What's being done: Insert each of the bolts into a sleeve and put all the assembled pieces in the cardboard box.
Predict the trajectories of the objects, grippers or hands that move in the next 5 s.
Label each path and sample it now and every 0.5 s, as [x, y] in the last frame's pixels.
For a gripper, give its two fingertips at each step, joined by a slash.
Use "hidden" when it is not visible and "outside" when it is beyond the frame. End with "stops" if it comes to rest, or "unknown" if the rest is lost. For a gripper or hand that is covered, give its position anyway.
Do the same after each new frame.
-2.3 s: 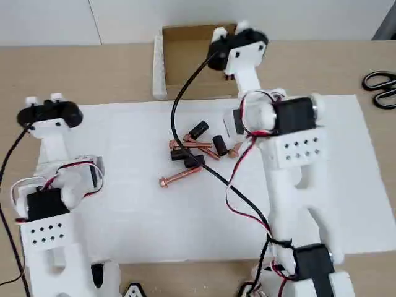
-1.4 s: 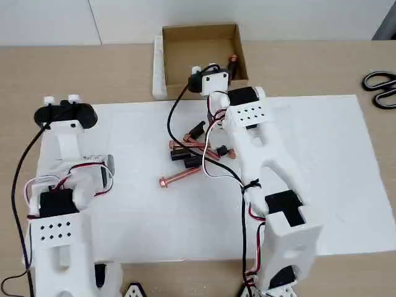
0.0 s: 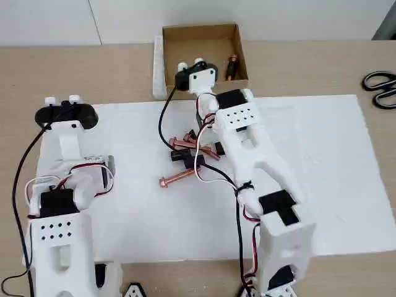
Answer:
black sleeve: [219, 145] [219, 147] [218, 148] [217, 151] [228, 146] [248, 135] [264, 129] [271, 129] stops
left gripper: [79, 167]/[109, 164] [79, 167]/[109, 164] [79, 167]/[109, 164] [79, 167]/[109, 164] [88, 166]/[117, 164] [103, 163]/[130, 164] [126, 163]/[151, 161] [154, 169]/[176, 159] [164, 179]/[183, 164] [162, 185]/[177, 168] [160, 186]/[170, 169]
right gripper: [222, 143]/[205, 145] [223, 146]/[208, 148] [223, 147]/[210, 149] [222, 148]/[211, 151] [234, 142]/[223, 145] [253, 132]/[242, 133] [270, 126]/[259, 125] [277, 127]/[265, 125] stops

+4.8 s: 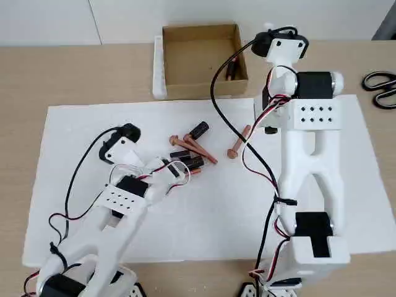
copper bolt: [180, 177] [179, 176] [174, 174] [180, 177] [181, 178] [181, 178] [181, 177] [179, 177] [177, 181] [175, 184] [162, 180]
left gripper: [160, 186]/[173, 168] [159, 186]/[167, 170] [158, 183]/[163, 171] [163, 185]/[171, 169] [166, 186]/[176, 166] [164, 185]/[174, 163] [166, 186]/[172, 168] [165, 184]/[169, 169] [164, 183]/[168, 172] [162, 180]/[166, 173] [148, 174]/[154, 167]

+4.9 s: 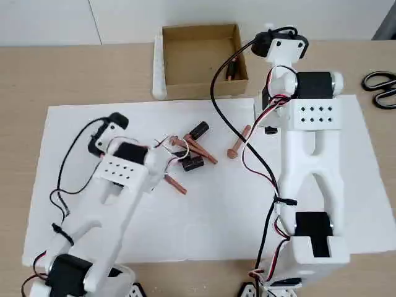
copper bolt: [169, 179] [132, 180] [129, 175] [142, 187] [149, 193] stops
left gripper: [155, 174]/[160, 167] [124, 173]/[131, 168] [124, 170]/[134, 170] [124, 171]/[139, 173] [127, 176]/[144, 181] [135, 185]/[150, 193] [141, 187]/[156, 197] [144, 187]/[157, 197] [146, 188]/[157, 196] [148, 188]/[157, 196] [150, 186]/[158, 193]

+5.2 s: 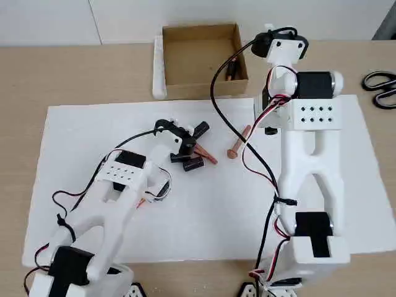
black sleeve: [271, 129] [271, 129] hidden [266, 139] [259, 141] [246, 147] [231, 157] [217, 164] [216, 170] stops
copper bolt: [150, 192] [150, 184] [133, 165] [150, 171] [152, 148] [156, 140] [173, 130] [200, 127] [209, 133] stops
left gripper: [150, 186]/[158, 191] [149, 178]/[157, 183] [133, 158]/[140, 162] [151, 162]/[158, 167] [151, 139]/[160, 144] [153, 133]/[162, 136] [168, 124]/[179, 127] [195, 121]/[206, 125] [204, 125]/[215, 129] stops
right gripper: [277, 127]/[265, 125] [277, 127]/[265, 125] [272, 118]/[260, 119] [273, 142]/[259, 144] [266, 142]/[252, 146] [252, 147]/[239, 151] [238, 157]/[225, 161] [224, 164]/[211, 168] [222, 169]/[210, 174] stops

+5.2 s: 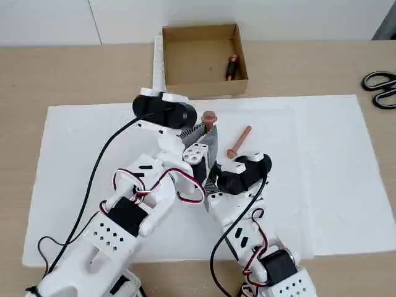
copper bolt: [208, 132] [207, 135] [209, 137] [210, 137] [209, 137] [209, 137] [208, 138] [207, 139] [207, 140] [208, 145] [209, 149]
left gripper: [204, 125]/[215, 128] [202, 128]/[213, 131] [205, 128]/[216, 132] [205, 129]/[216, 132] [205, 129]/[216, 132] [204, 129]/[215, 132] [203, 130]/[214, 133] [202, 132]/[213, 135] [202, 133]/[213, 137] [203, 138]/[214, 141] [203, 143]/[214, 146]

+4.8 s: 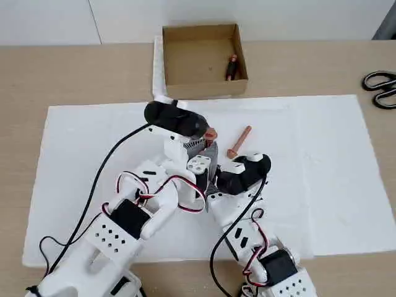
black sleeve: [215, 171] [213, 171] [212, 172] [213, 172] [213, 172] [225, 168] [240, 150] [240, 75] [237, 35] [227, 48] [218, 59]
copper bolt: [209, 147] [208, 153] [206, 159] [207, 162] [210, 166] [225, 166] [240, 148] [240, 74] [240, 29] hidden hidden
left gripper: [204, 140]/[215, 144] [202, 147]/[213, 150] [200, 155]/[212, 158] [201, 158]/[213, 162] [201, 161]/[216, 173] [158, 157]/[185, 172] [102, 148]/[137, 150] [105, 152]/[139, 154] [107, 154]/[140, 157] stops
right gripper: [222, 170]/[209, 174] [220, 170]/[207, 175] [218, 171]/[206, 176] [219, 171]/[206, 176] [220, 170]/[207, 175] [232, 167]/[219, 171] [247, 149]/[233, 152] [247, 76]/[234, 79] [243, 37]/[231, 39] [233, 49]/[222, 51] [226, 58]/[214, 60]

